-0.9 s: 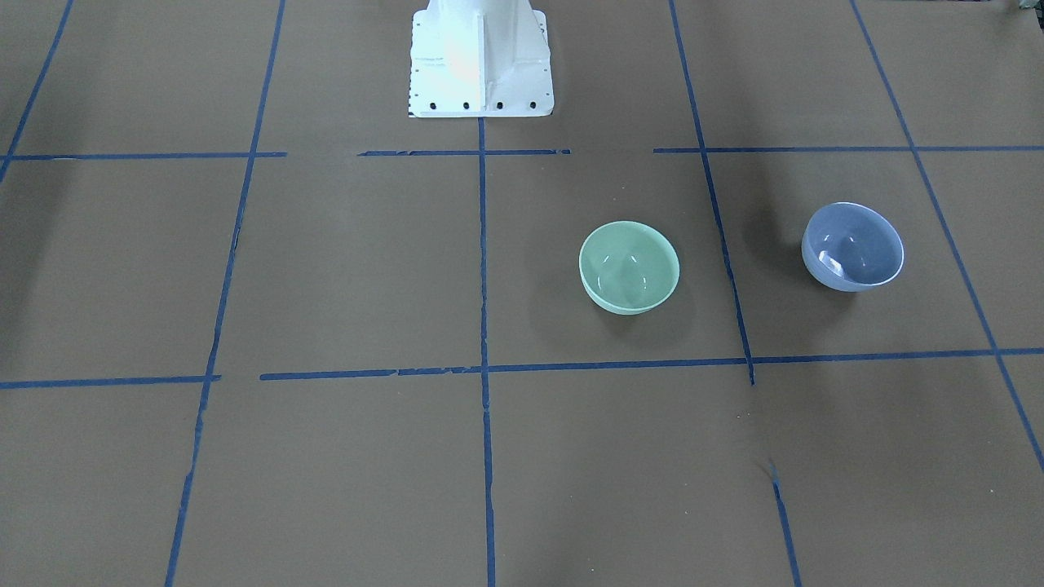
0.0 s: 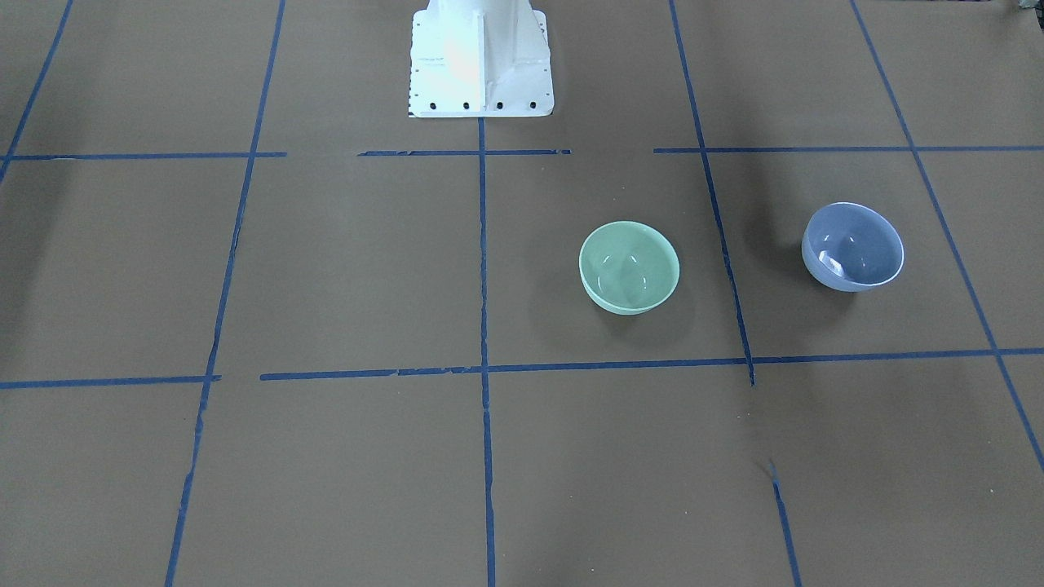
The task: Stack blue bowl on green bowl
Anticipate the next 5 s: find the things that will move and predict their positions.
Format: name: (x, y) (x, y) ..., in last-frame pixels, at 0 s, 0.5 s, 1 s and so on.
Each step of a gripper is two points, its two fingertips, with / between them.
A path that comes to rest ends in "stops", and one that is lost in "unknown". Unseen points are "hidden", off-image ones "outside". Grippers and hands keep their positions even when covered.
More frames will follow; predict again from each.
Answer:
blue bowl: (851, 248) (851, 248) (851, 248) (851, 248) (851, 248) (853, 244) (884, 220) (916, 195) (892, 180) (747, 189) (702, 214)
robot's left gripper: outside outside/(1020, 223) (978, 224)/(928, 226) (924, 231)/(876, 233) (902, 243)/(858, 246) (881, 247)/(871, 247) (897, 219)/(894, 219) (970, 196)/(967, 196) (949, 176)/(946, 176) (780, 190)/(777, 190) (704, 231)/(701, 231)

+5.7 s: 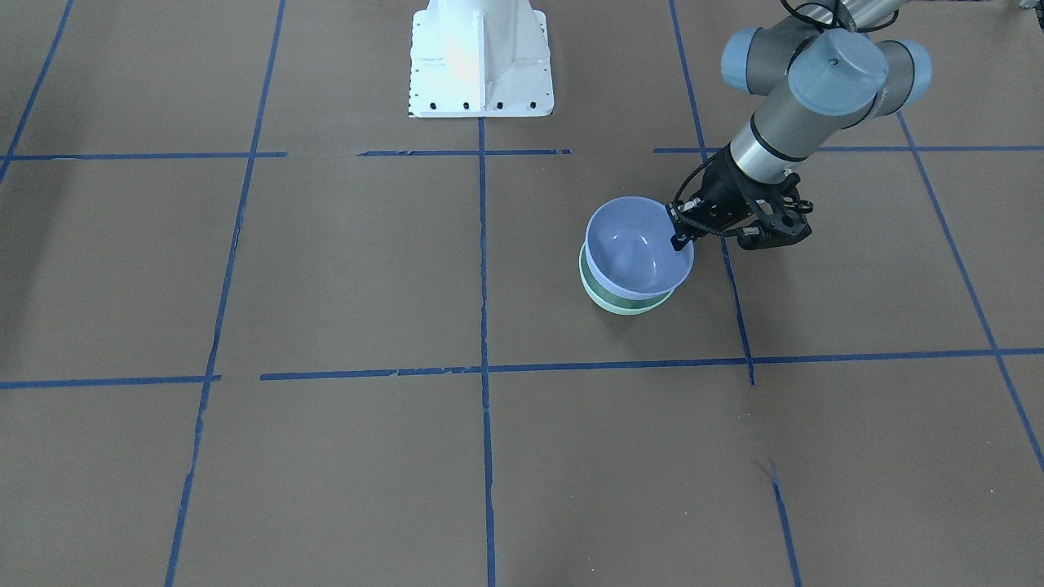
robot's left gripper: (677, 245)/(674, 246) (687, 245)/(671, 247) (720, 245)/(667, 242) (842, 279)/(775, 266) outside/(963, 268) outside outside outside stops

